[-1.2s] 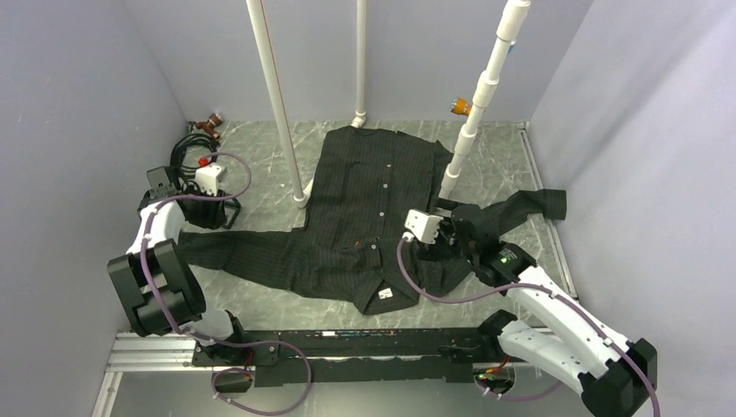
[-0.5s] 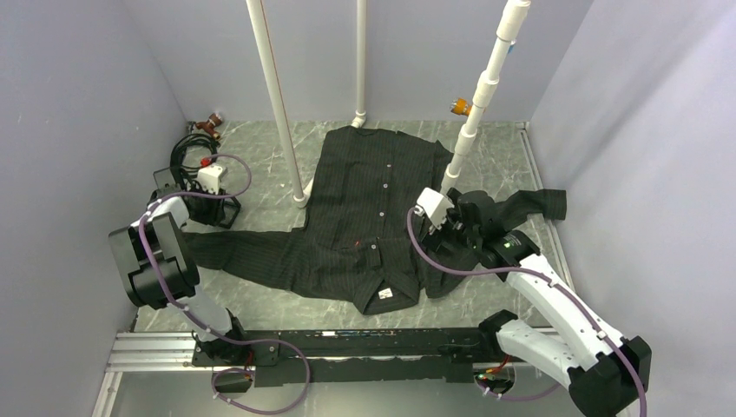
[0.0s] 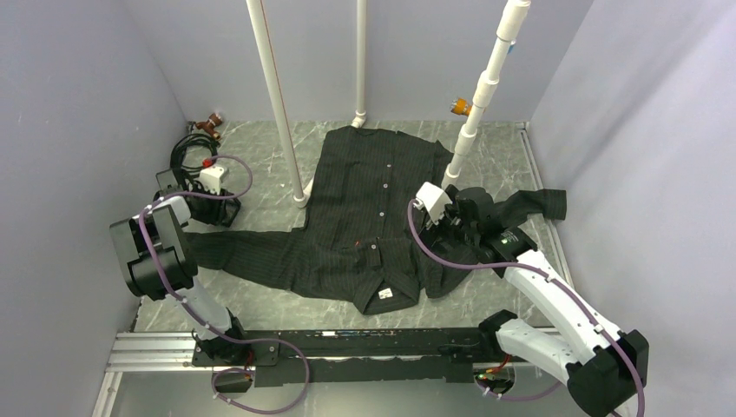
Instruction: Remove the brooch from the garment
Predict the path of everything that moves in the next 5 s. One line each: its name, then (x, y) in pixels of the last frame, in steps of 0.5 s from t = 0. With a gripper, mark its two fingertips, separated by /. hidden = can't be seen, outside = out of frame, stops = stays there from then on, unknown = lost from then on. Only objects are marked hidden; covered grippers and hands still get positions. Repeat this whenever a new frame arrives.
robot's left gripper: (216, 211)/(226, 215) (211, 207)/(229, 214) (209, 203)/(230, 211) (229, 212)/(245, 225) (304, 236)/(308, 260) (322, 231)/(325, 255) (322, 230)/(327, 254) (325, 225)/(330, 249) (326, 224)/(331, 247) (325, 226)/(329, 250) (331, 243)/(330, 267)
robot's right gripper: (429, 238)/(449, 210) (428, 239)/(448, 210) (426, 240)/(446, 212) (431, 245)/(449, 217) (479, 229)/(501, 216) (486, 171)/(507, 176) (461, 162)/(473, 173) (450, 158)/(453, 161) (453, 146)/(453, 146) (455, 129)/(464, 138) (478, 143)/(496, 151)

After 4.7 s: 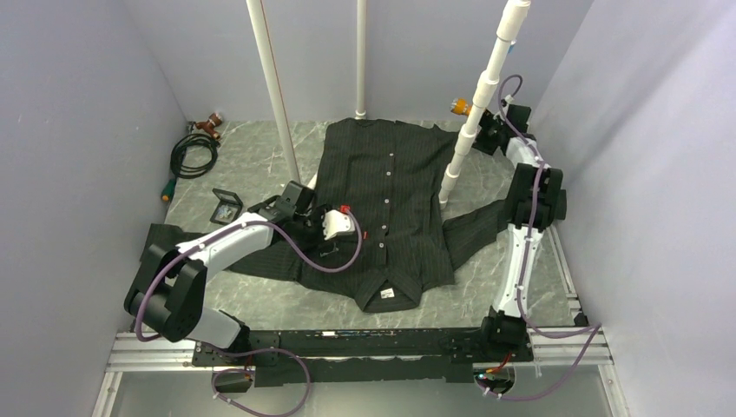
robot's left gripper: (323, 231)/(326, 255) (336, 258)/(332, 279) (332, 268)/(329, 278) (316, 272)/(312, 284) (314, 268)/(307, 291) (319, 235)/(319, 265) (358, 227)/(360, 256) (359, 226)/(362, 254) (334, 206)/(342, 235) (293, 203)/(309, 230) (233, 202)/(258, 209)
robot's right gripper: (458, 134)/(472, 145) (484, 163)/(502, 169) (491, 202)/(505, 202) (500, 224)/(512, 222) (506, 238)/(522, 235) (484, 175)/(499, 177) (451, 163)/(461, 169) (447, 159)/(448, 160) (450, 145)/(460, 149) (473, 130)/(496, 136) (472, 189)/(498, 191)

